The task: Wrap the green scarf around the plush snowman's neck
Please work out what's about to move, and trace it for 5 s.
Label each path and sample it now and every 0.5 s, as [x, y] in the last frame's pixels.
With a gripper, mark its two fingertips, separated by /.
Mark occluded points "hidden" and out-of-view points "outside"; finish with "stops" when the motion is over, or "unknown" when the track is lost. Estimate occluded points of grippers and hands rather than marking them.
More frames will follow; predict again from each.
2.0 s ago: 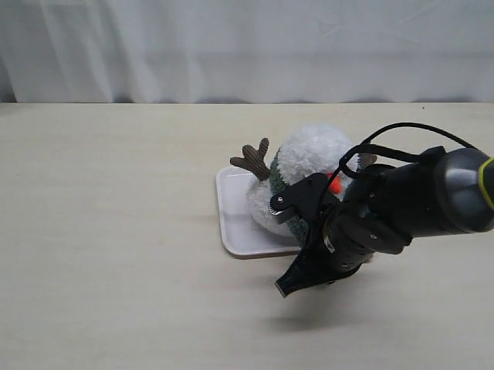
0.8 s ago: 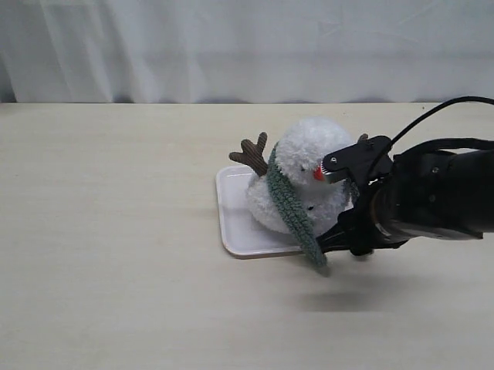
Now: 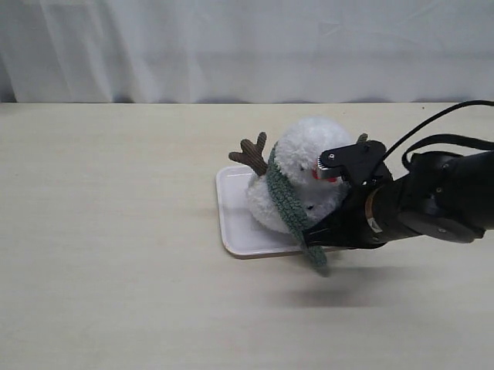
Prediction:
green scarf: [309, 205] [308, 203] [308, 206] [309, 208] [309, 205] [309, 204] [310, 202] [312, 201] [321, 198] [327, 201] [327, 203]
white plush snowman: [303, 176] [303, 176] [303, 177] [303, 178] [303, 176] [303, 176] [303, 176] [304, 176] [308, 179] [316, 183] [315, 183]
white rectangular tray: [296, 208] [296, 208] [296, 208] [296, 208] [296, 208] [296, 208] [296, 208] [296, 208] [298, 210] [304, 215] [304, 216]
robot's right gripper: [339, 231]/[341, 230] [349, 210]/[352, 210] [339, 233]/[342, 232] [331, 265]/[334, 264] [310, 272]/[348, 256] [299, 269]/[332, 254] [308, 263]/[316, 259] [316, 258]/[318, 257] [363, 248]/[366, 246] [381, 249]/[383, 247] [368, 251]/[401, 232]

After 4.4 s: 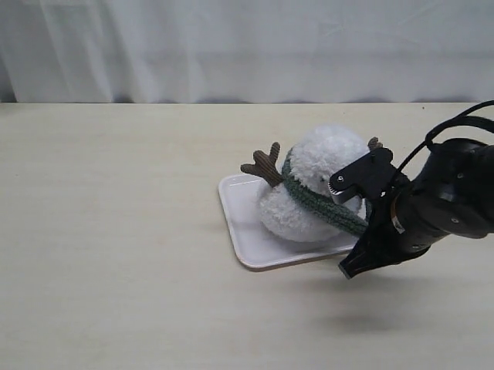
green scarf: [327, 200] [327, 202] [326, 204] [326, 205] [327, 208] [326, 207] [324, 206] [322, 205] [320, 205] [318, 205] [316, 207]
robot's right gripper: [380, 247]/[383, 245] [368, 258]/[399, 238] [360, 242]/[386, 228] [373, 234]/[376, 232] [367, 221]/[370, 220] [359, 242]/[399, 227] [359, 243]/[368, 240] [369, 229]/[372, 228] [344, 223]/[347, 222] [333, 233]/[336, 232] [333, 257]/[335, 257]

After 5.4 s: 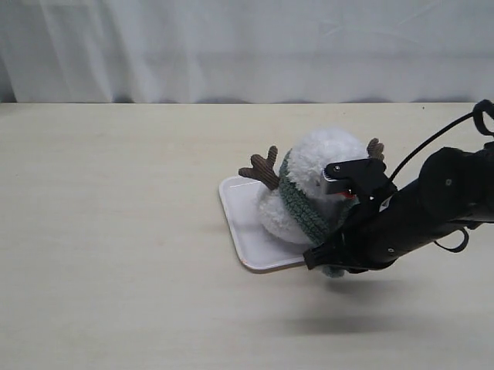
green scarf: [316, 208] [319, 208] [321, 208] [324, 208] stops
robot's right gripper: [331, 264]/[335, 263] [320, 274]/[347, 267] [332, 329]/[361, 319] [343, 280]/[347, 279] [394, 179]/[397, 178] outside outside stops

